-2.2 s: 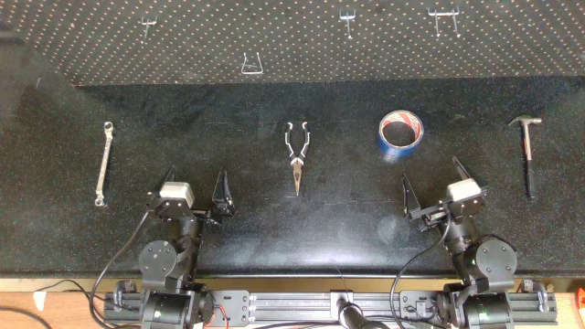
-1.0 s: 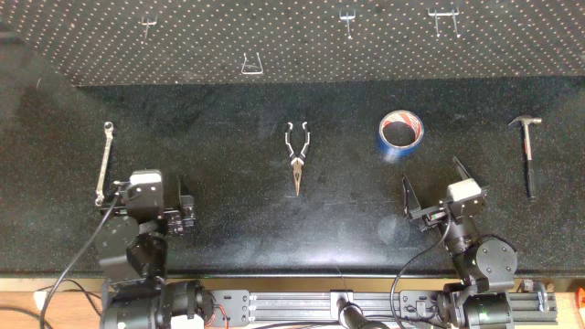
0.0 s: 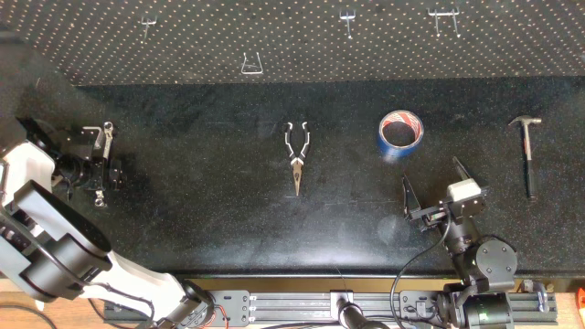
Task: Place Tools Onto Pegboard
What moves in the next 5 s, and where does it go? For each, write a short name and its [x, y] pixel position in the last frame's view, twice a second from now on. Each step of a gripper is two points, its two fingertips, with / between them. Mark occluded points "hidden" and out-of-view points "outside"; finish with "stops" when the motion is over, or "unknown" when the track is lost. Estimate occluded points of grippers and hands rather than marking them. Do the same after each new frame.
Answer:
silver ring wrench: [104, 164] [60, 143] [119, 117] [147, 103] [149, 97] [149, 94] [149, 91] [151, 87] [158, 70] [165, 51] [165, 51]
left gripper: [90, 167]/[124, 166] [56, 148]/[67, 148] [116, 122]/[125, 121] [144, 107]/[152, 106] [146, 101]/[154, 100] [145, 98]/[154, 97] [145, 95]/[154, 94] [148, 90]/[156, 90] [143, 88]/[167, 88] [158, 108]/[204, 109] [228, 137]/[271, 136]

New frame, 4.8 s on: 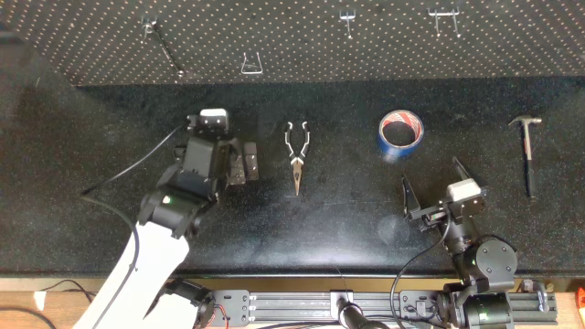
needle-nose pliers: [297, 155] [297, 155] [297, 155] [297, 155] [297, 155] [273, 130] hidden hidden hidden [250, 62] [250, 62]
left gripper: [194, 135]/[239, 137] [279, 139]/[317, 134] [281, 149]/[317, 146] [288, 149]/[308, 147] [290, 149]/[306, 147] [265, 122]/[282, 121] [247, 73]/[264, 70] [232, 56]/[268, 51] [207, 90]/[257, 85] [175, 145]/[226, 139] [163, 167]/[215, 162]
right gripper: [404, 175]/[454, 157] [404, 175]/[454, 157] [404, 175]/[454, 157] [404, 175]/[454, 157] [404, 175]/[454, 157] [404, 175]/[454, 157] [404, 175]/[454, 157] [404, 175]/[454, 157] [404, 175]/[454, 157] [404, 175]/[454, 157] [395, 164]/[441, 150]

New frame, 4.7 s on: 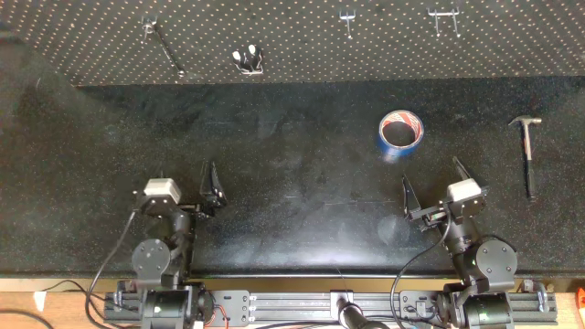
blue tape roll: [400, 133] [400, 133] [400, 133] hidden hidden hidden hidden [351, 38] [349, 36] stops
right gripper: [404, 175]/[454, 157] [390, 156]/[431, 145] [375, 138]/[409, 132] [365, 120]/[388, 117] [357, 102]/[368, 99] [346, 83]/[353, 80] [334, 62]/[341, 59] [346, 62]/[358, 60] [397, 93]/[417, 93] [447, 123]/[477, 126] [482, 146]/[517, 149]

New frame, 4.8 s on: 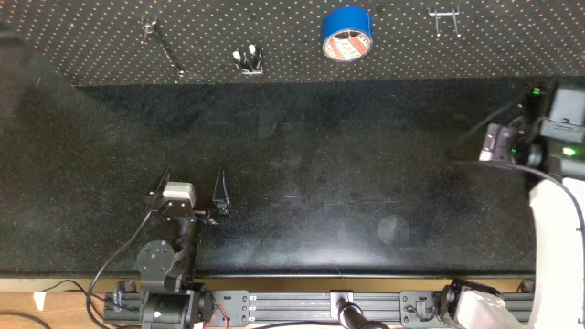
small claw hammer: hidden hidden hidden [527, 154] [527, 154] [527, 154] [526, 154] [500, 106] [467, 61] [453, 51] [438, 35]
right gripper: [477, 142]/[513, 146] [488, 151]/[523, 154] [500, 161]/[534, 161] [511, 171]/[545, 168] [515, 169]/[542, 166] [526, 168]/[534, 167] [524, 168]/[532, 167] [500, 127]/[509, 124] [470, 83]/[478, 79] [458, 73]/[466, 69] [443, 86]/[478, 63]

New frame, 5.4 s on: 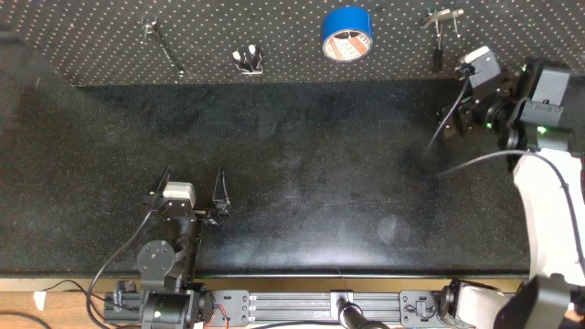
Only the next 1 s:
right gripper: [437, 95]/[475, 72] [410, 159]/[463, 143] [417, 163]/[468, 155]

